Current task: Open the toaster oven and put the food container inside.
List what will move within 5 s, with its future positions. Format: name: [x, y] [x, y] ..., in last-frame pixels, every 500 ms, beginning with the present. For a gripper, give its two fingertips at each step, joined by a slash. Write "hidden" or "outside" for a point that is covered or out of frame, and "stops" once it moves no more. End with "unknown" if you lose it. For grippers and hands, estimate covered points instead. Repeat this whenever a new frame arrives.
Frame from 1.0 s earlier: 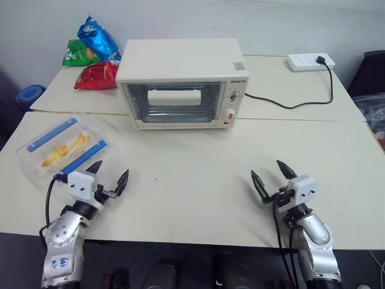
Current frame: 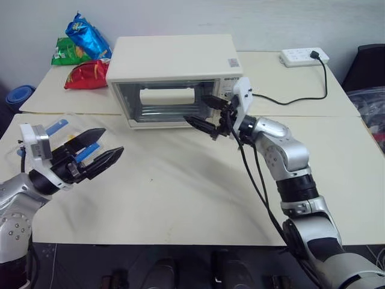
glass toaster oven door with white handle: [168, 102] [167, 117] [165, 132] [170, 146] [174, 148] [176, 149] [171, 149] stops
clear food container with blue clips and fries: [54, 151] [51, 151] [48, 153] [51, 152] [58, 149] [61, 149] [53, 154] [80, 154] [155, 142] [168, 132] [163, 137]
left gripper: [106, 129]/[124, 148] [103, 117]/[120, 134] [123, 104]/[126, 108] [141, 143]/[143, 145] [41, 180]/[61, 174] outside [24, 163]/[26, 168] [46, 159]/[48, 165] [121, 137]/[122, 140] [139, 120]/[140, 123] [109, 134]/[115, 140]
right gripper: [200, 98]/[183, 117] [192, 123]/[177, 147] [190, 142]/[178, 171] [228, 157]/[217, 182] [224, 139]/[212, 168] [212, 139]/[201, 173] [207, 141]/[198, 176] [215, 144]/[203, 176] [229, 151]/[214, 179] [230, 148]/[212, 175] [209, 170]/[205, 183]

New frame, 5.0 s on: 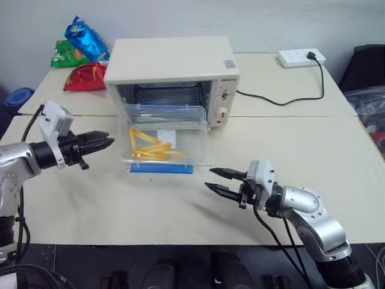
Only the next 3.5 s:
glass toaster oven door with white handle: [170, 149] [171, 149] [170, 148] [164, 149] [163, 149] [159, 142] [156, 122] [155, 102]
clear food container with blue clips and fries: [163, 137] [170, 132] [169, 118] [159, 105] [157, 105] [154, 104] [154, 102] [155, 101]
left gripper: [109, 134]/[115, 140] [121, 154]/[122, 156] [149, 138]/[151, 140] [142, 122]/[145, 126] [109, 146]/[115, 163] [95, 152]/[106, 176] [95, 148]/[107, 170] [96, 148]/[109, 169]
right gripper: [209, 170]/[205, 183] [199, 172]/[199, 174] [184, 143]/[184, 145] [185, 128]/[184, 130] [209, 152]/[209, 154] [204, 149]/[204, 151] [192, 121]/[191, 123] [185, 98]/[184, 100]

